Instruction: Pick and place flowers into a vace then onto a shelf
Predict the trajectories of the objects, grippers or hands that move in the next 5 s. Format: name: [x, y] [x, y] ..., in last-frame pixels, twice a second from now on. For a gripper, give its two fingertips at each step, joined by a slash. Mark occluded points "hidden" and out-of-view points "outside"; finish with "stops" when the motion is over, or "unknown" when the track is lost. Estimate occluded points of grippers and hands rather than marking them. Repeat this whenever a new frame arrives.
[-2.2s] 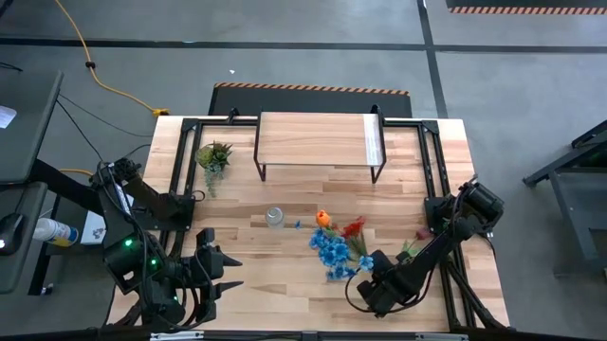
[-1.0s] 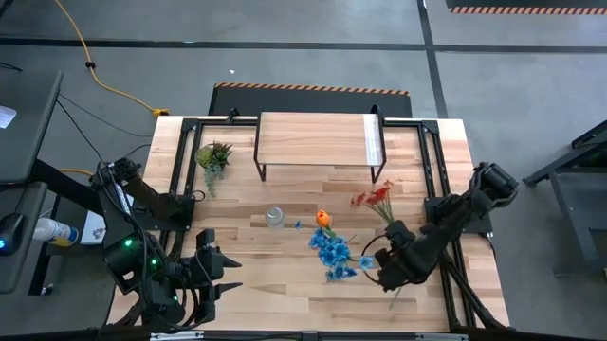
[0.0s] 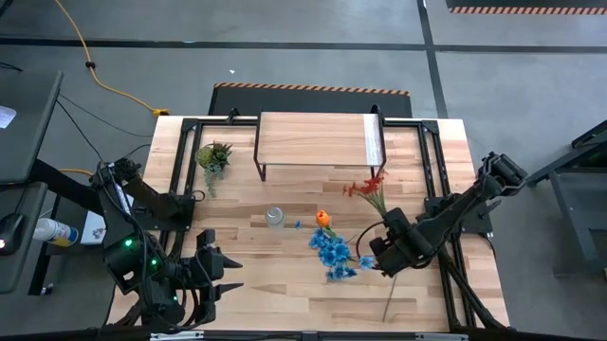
red flower bunch: [375, 199] [377, 196] [386, 206] [394, 198] [401, 164] [408, 130] [371, 153] [323, 191] [285, 205] [279, 190] [290, 189]
robot's left gripper: [242, 265]/[243, 286] [242, 265]/[243, 285] [243, 262]/[244, 283] [246, 258]/[248, 279] [248, 262]/[251, 283] [251, 262]/[254, 282] [253, 260]/[256, 280] [255, 254]/[259, 275] [256, 248]/[261, 273] [251, 241]/[257, 268] [272, 224]/[279, 249]
robot's right gripper: [395, 230]/[395, 230] [403, 228]/[403, 228] [418, 238]/[418, 238] [424, 243]/[424, 243] [423, 216]/[423, 216] [419, 180]/[419, 180] [414, 183]/[414, 183] [346, 215]/[346, 215] [301, 214]/[301, 214] [290, 219]/[290, 219] [289, 228]/[289, 228]

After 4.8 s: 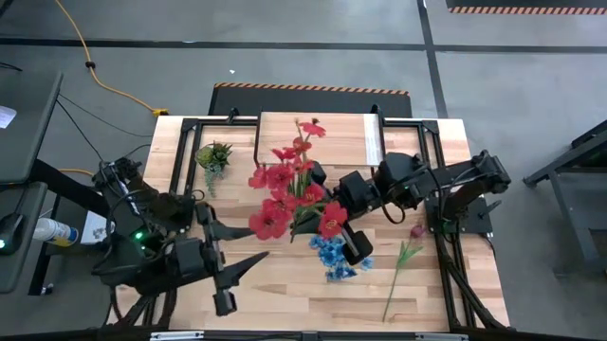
red flower bunch: [293, 188] [285, 191] [275, 195] [270, 196] [268, 195] [267, 194] [269, 194] [273, 195] [272, 193] [252, 254] [201, 307]
robot's left gripper: [261, 228]/[269, 253] [284, 216]/[291, 240] [295, 210]/[301, 233] [294, 209]/[300, 232] [296, 218]/[298, 226] [297, 220]/[298, 225] [298, 222]/[299, 227] [298, 222]/[299, 226] [297, 222]/[298, 226] [289, 266]/[289, 270] [246, 338]/outside
robot's right gripper: [289, 228]/[289, 228] [288, 230]/[288, 230] [287, 231]/[287, 231] [284, 231]/[284, 231] [284, 229]/[284, 229] [284, 231]/[284, 231] [287, 236]/[283, 230] [291, 239]/[284, 225] [307, 218]/[301, 204] [323, 217]/[319, 204] [334, 205]/[330, 192]

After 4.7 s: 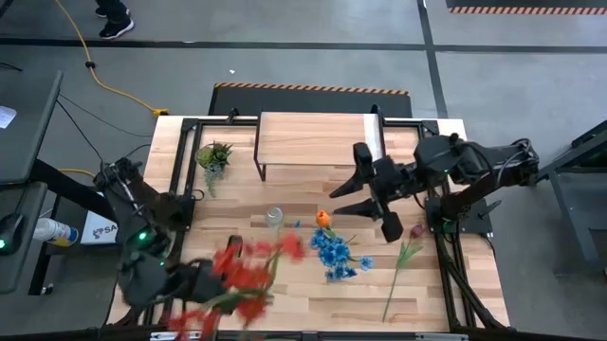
red flower bunch: [242, 284] [174, 322] [208, 293] [251, 241] [254, 204] [248, 182] [250, 189] [228, 188] [236, 183] [245, 178] [252, 174]
robot's left gripper: [276, 296]/[275, 301] [244, 339]/outside [267, 296]/[266, 302] [284, 239]/[285, 243] [272, 221]/[274, 224] [261, 209]/[263, 212] [265, 219]/[267, 221] [259, 214]/[260, 215] [262, 202]/[264, 203] [267, 202]/[269, 203] [272, 198]/[275, 200]

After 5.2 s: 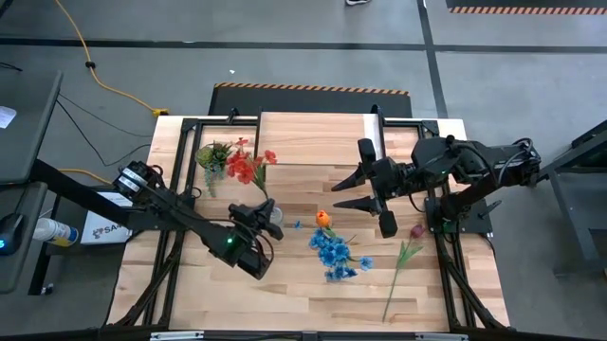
red flower bunch: [252, 173] [253, 174] [262, 175] [264, 181] [266, 187] [268, 193] [268, 194] [268, 193] [267, 196] [266, 199] [265, 201]
robot's left gripper: [272, 199]/[274, 200] [272, 201]/[274, 202] [274, 203]/[279, 205] [274, 203]/[280, 205] [274, 206]/[280, 209] [272, 212]/[277, 216] [271, 211]/[277, 215] [271, 211]/[277, 215] [269, 210]/[279, 216] [266, 215]/[279, 225] [263, 253]/[272, 265]
robot's right gripper: [332, 204]/[330, 191] [332, 204]/[330, 191] [332, 204]/[330, 191] [333, 205]/[330, 192] [333, 205]/[330, 192] [333, 205]/[330, 192] [333, 206]/[330, 193] [333, 206]/[330, 193] [333, 206]/[330, 193] [336, 205]/[332, 192] [348, 204]/[344, 191]

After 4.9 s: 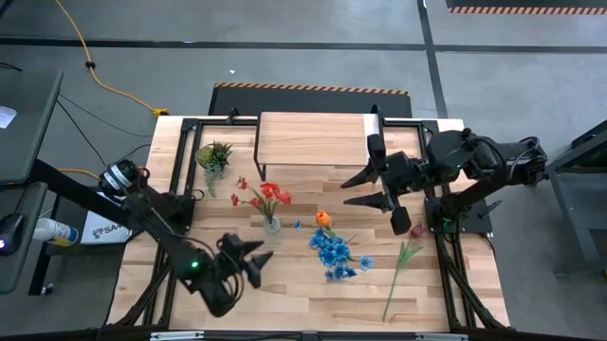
robot's left gripper: [264, 241]/[274, 252] [266, 274]/[272, 288] [272, 285]/[276, 299] [272, 283]/[276, 297] [272, 285]/[276, 299] [269, 290]/[273, 305] [257, 303]/[261, 319] [253, 305]/[257, 321] stops
robot's right gripper: [342, 201]/[339, 188] [374, 205]/[370, 194] [413, 220]/[408, 210] [432, 252]/[428, 242] [416, 278]/[415, 269] [408, 277]/[413, 271] [404, 287]/[410, 283] [394, 284]/[401, 280] [396, 279]/[403, 275] [393, 284]/[400, 280] [390, 284]/[397, 280]

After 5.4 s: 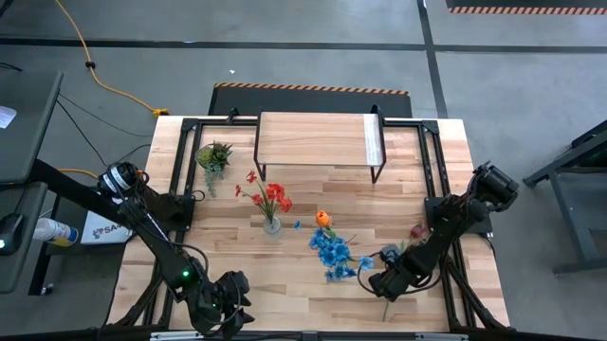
dark purple tulip: [402, 265] [396, 258] [397, 253] [396, 247] [389, 235] [383, 214] [377, 221] [370, 235] [354, 245] [303, 241] [251, 237]
robot's left gripper: [250, 305]/[254, 321] [250, 305]/[254, 321] [250, 305]/[254, 321] [250, 305]/[253, 322] [250, 306]/[255, 321] [253, 307]/[258, 322] [261, 312]/[264, 325] [273, 297]/[271, 313] [251, 269]/[237, 292] [246, 259]/[234, 286] [248, 259]/[236, 287]
robot's right gripper: [392, 282]/[399, 279] [401, 275]/[402, 275] [401, 275]/[401, 275] [409, 271]/[409, 271] [389, 265]/[389, 265] [383, 246]/[383, 246] [404, 203]/[404, 203] [392, 217]/[392, 217] [337, 262]/[337, 262] [290, 282]/[290, 282] [264, 277]/[264, 277]

